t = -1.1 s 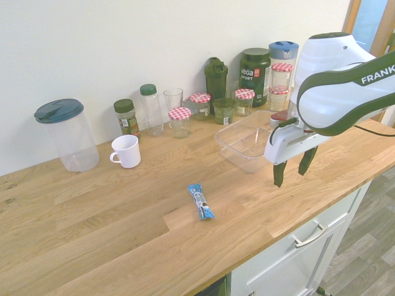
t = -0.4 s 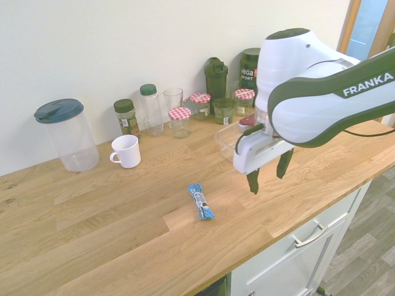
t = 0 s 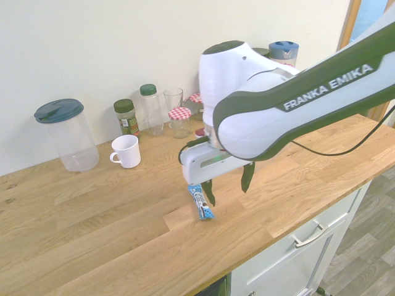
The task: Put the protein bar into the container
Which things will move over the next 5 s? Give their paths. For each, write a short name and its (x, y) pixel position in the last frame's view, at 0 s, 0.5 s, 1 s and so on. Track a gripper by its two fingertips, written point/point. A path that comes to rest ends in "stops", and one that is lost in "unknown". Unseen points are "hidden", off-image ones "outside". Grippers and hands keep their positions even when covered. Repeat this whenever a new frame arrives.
blue wrapped protein bar: (201, 201) (201, 201) (201, 201) (200, 202) (204, 200) (216, 182) (242, 141) (258, 136) (253, 143) (251, 140) (252, 139)
robot gripper: (214, 206)/(244, 192) (188, 208)/(220, 198) (181, 208)/(211, 200) (181, 207)/(205, 200) (192, 201)/(205, 197) (210, 180)/(218, 178) (237, 140)/(245, 138) (252, 135)/(260, 133) (248, 143)/(255, 141) (247, 140)/(254, 138) (248, 139)/(254, 138)

